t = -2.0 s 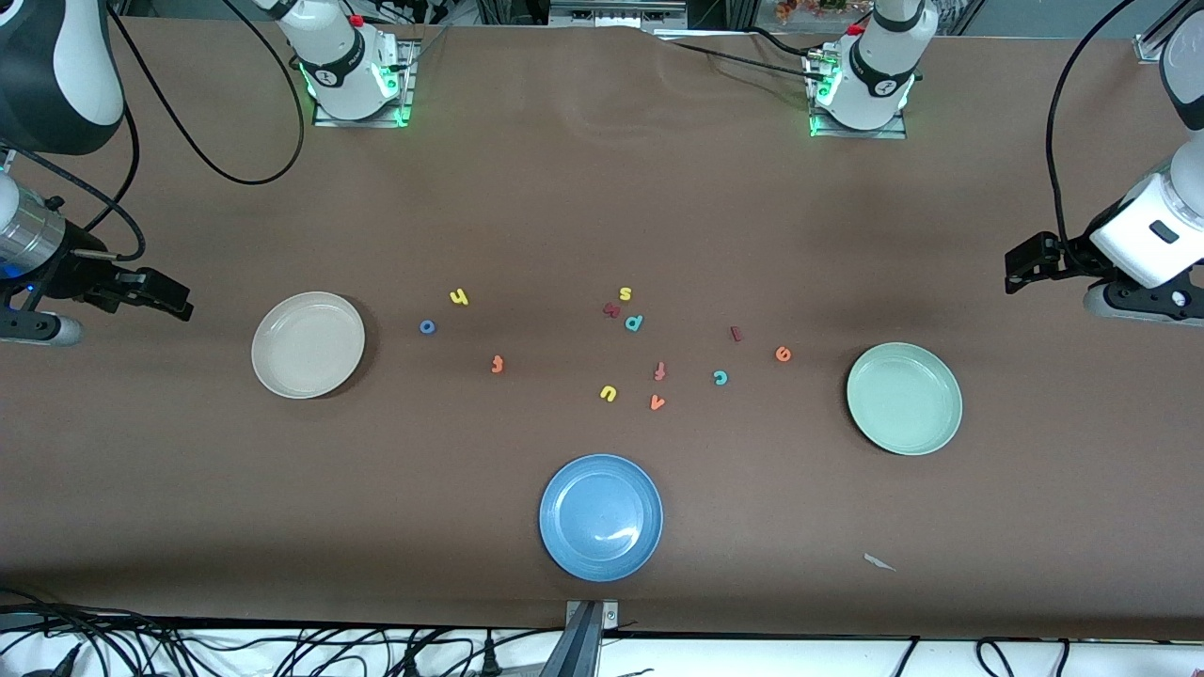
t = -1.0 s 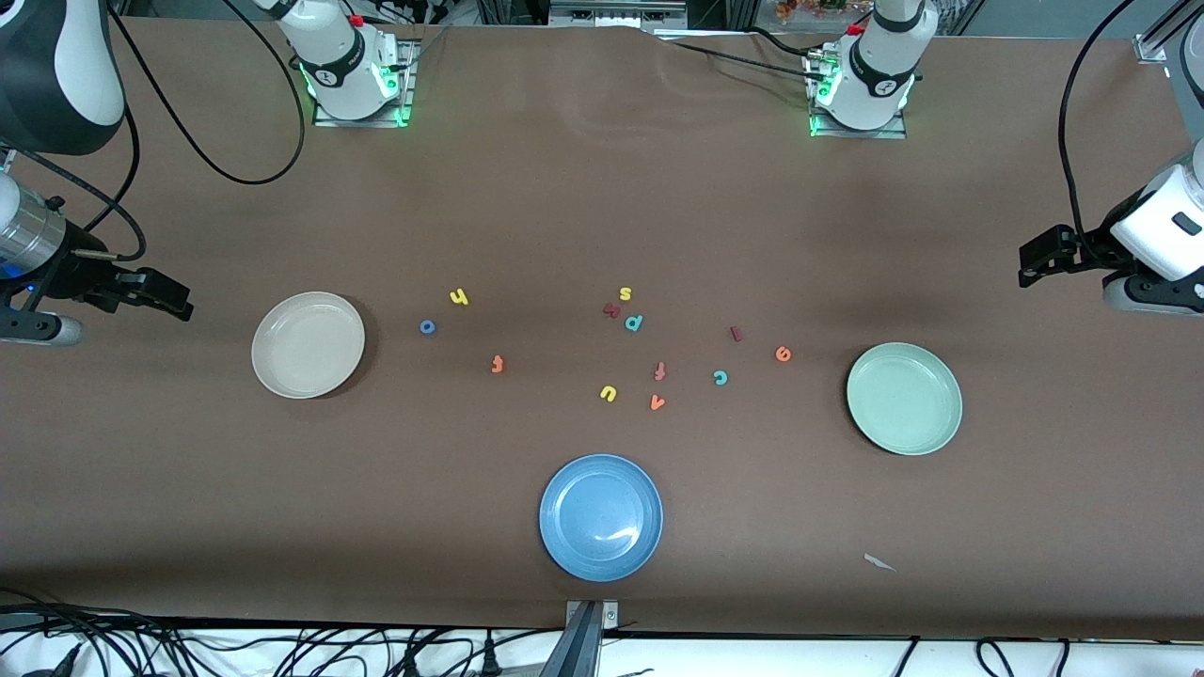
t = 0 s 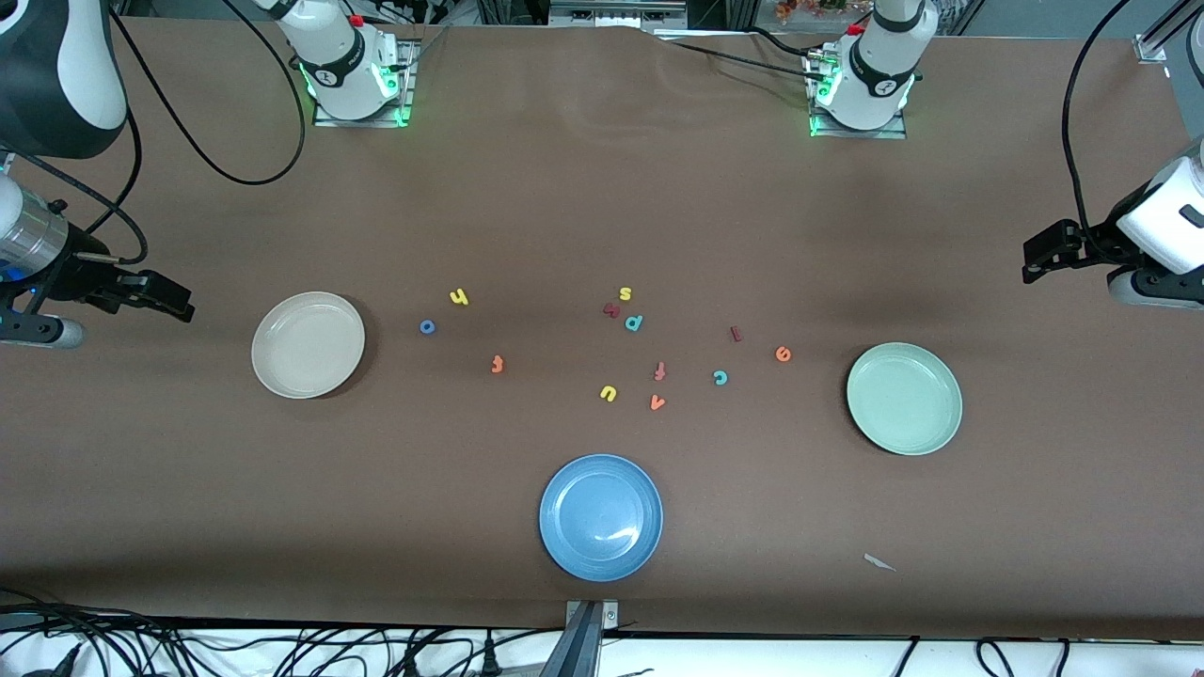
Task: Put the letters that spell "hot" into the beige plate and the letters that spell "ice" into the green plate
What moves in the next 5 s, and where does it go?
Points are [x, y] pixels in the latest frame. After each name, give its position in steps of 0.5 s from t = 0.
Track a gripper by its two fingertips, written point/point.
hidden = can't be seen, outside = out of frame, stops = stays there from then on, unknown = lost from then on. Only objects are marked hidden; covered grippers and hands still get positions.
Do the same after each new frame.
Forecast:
robot's right gripper: [121, 308]/[188, 316] [121, 309]/[187, 317] [121, 309]/[187, 317] [121, 309]/[187, 317] [121, 309]/[187, 317] [121, 309]/[187, 317] [121, 309]/[187, 317] [121, 309]/[187, 317] [121, 309]/[187, 317] [123, 309]/[189, 317] [185, 309]/[247, 324]

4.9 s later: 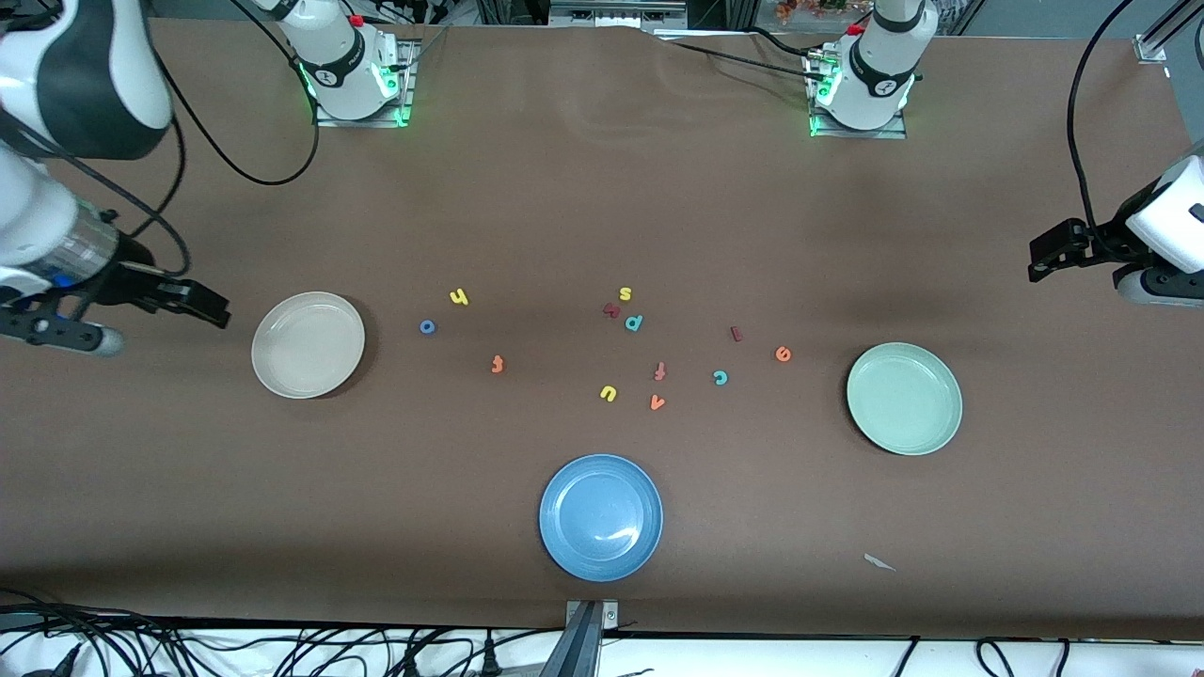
robot's left gripper: [1033, 274]/[1111, 279] [1025, 273]/[1102, 279] [974, 275]/[1045, 284] [880, 296]/[944, 301] [796, 316]/[851, 315] [764, 339]/[815, 339] [758, 348]/[806, 349] [761, 349]/[802, 352] [767, 352]/[794, 354] [774, 354]/[788, 355] [815, 363]/[831, 364]
robot's right gripper: [165, 308]/[228, 322] [252, 308]/[315, 319] [347, 308]/[407, 311] [397, 305]/[451, 306] [419, 303]/[467, 303] [437, 304]/[478, 303] [448, 303]/[481, 301] [452, 303]/[474, 302] [446, 306]/[468, 304] stops

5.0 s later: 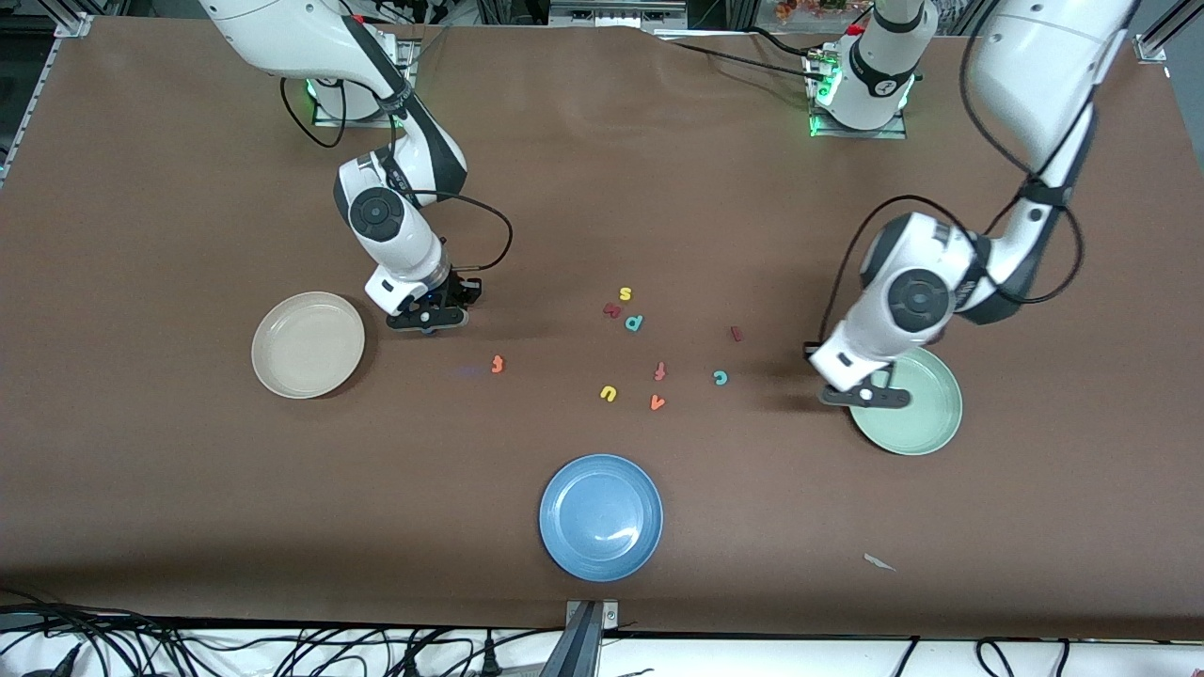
robot's left gripper: [822, 364]/[837, 365] [897, 373]/[913, 376] [895, 376]/[944, 383] [853, 371]/[905, 374] [786, 351]/[836, 345] [722, 338]/[768, 325] [716, 342]/[755, 328] [712, 336]/[739, 326] [715, 335]/[736, 327] stops
robot's right gripper: [452, 308]/[464, 307] [455, 308]/[460, 308] [456, 313]/[461, 313] [429, 330]/[434, 330] [306, 338]/[311, 338] [268, 341]/[274, 341] [287, 347]/[330, 351] [365, 336]/[411, 348] [396, 332]/[439, 345] [406, 328]/[440, 337] [409, 328]/[438, 336]

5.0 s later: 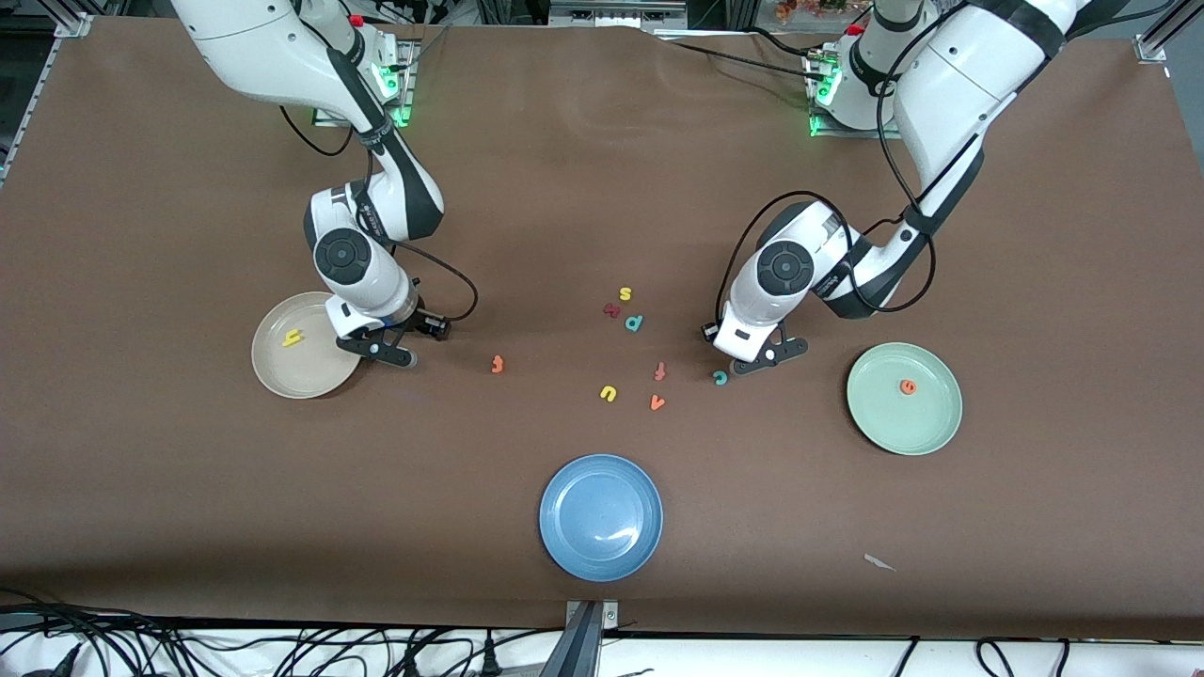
robot's left gripper: [725, 335]/[729, 333] [750, 342]/[755, 341] [829, 359]/[834, 359] [883, 369]/[889, 370] [875, 376]/[911, 382] [796, 371]/[847, 368] [730, 368]/[777, 355] [691, 373]/[736, 356] [697, 383]/[734, 368] [698, 381]/[727, 369] [703, 380]/[724, 371]
robot's right gripper: [410, 328]/[438, 336] [419, 331]/[434, 335] [413, 331]/[427, 335] [316, 327]/[332, 331] [298, 341]/[315, 343] [304, 342]/[352, 348] [389, 355]/[439, 365] [451, 374]/[498, 388] [474, 373]/[518, 386] [479, 368]/[510, 377] [480, 367]/[507, 375]

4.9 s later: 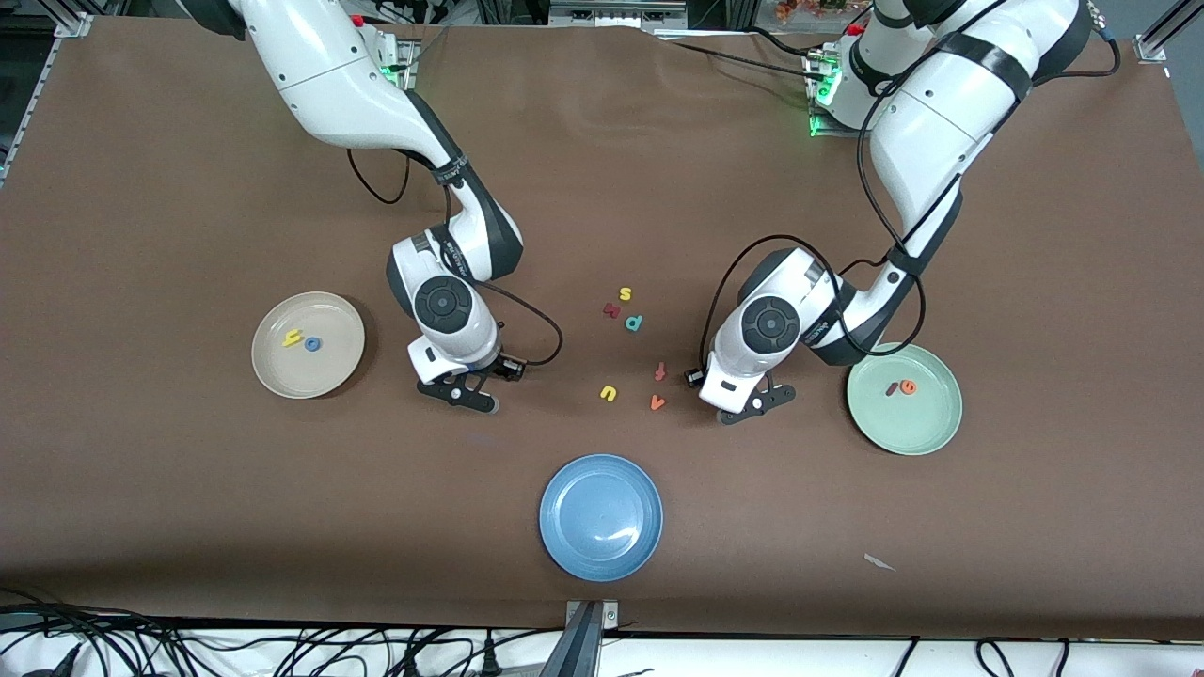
robot's left gripper: [700, 380]/[724, 370] [705, 379]/[721, 373] [707, 379]/[719, 374] [708, 379]/[719, 374] [718, 383]/[729, 379] [783, 388]/[796, 385] [865, 391]/[878, 392] [893, 392]/[933, 402] [917, 395]/[974, 404] [939, 371]/[995, 374] [940, 319]/[1003, 322]
robot's right gripper: [480, 367]/[507, 375] [484, 368]/[504, 374] [490, 370]/[498, 372] [441, 358]/[450, 361] [311, 345]/[322, 346] [328, 344]/[338, 345] [264, 340]/[313, 346] [167, 336]/[231, 346] [78, 329]/[148, 346] [42, 317]/[110, 333] [60, 313]/[129, 327]

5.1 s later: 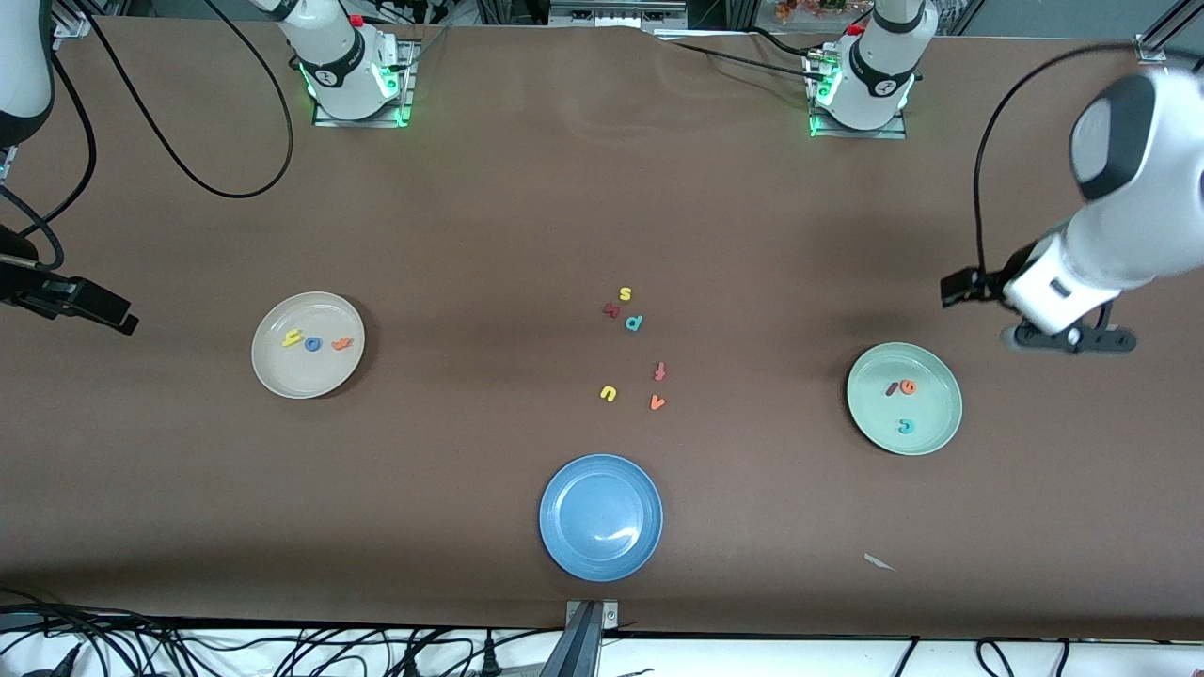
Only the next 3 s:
robot's left gripper: [947, 299]/[1012, 302] [1000, 225]/[1074, 226] [1021, 195]/[1099, 196] [1016, 203]/[1094, 204] stops
robot's right gripper: [62, 313]/[131, 327] [43, 305]/[114, 319] [24, 296]/[96, 312] [16, 292]/[89, 308] [5, 285]/[79, 301] [29, 287]/[103, 300] [41, 290]/[112, 306]

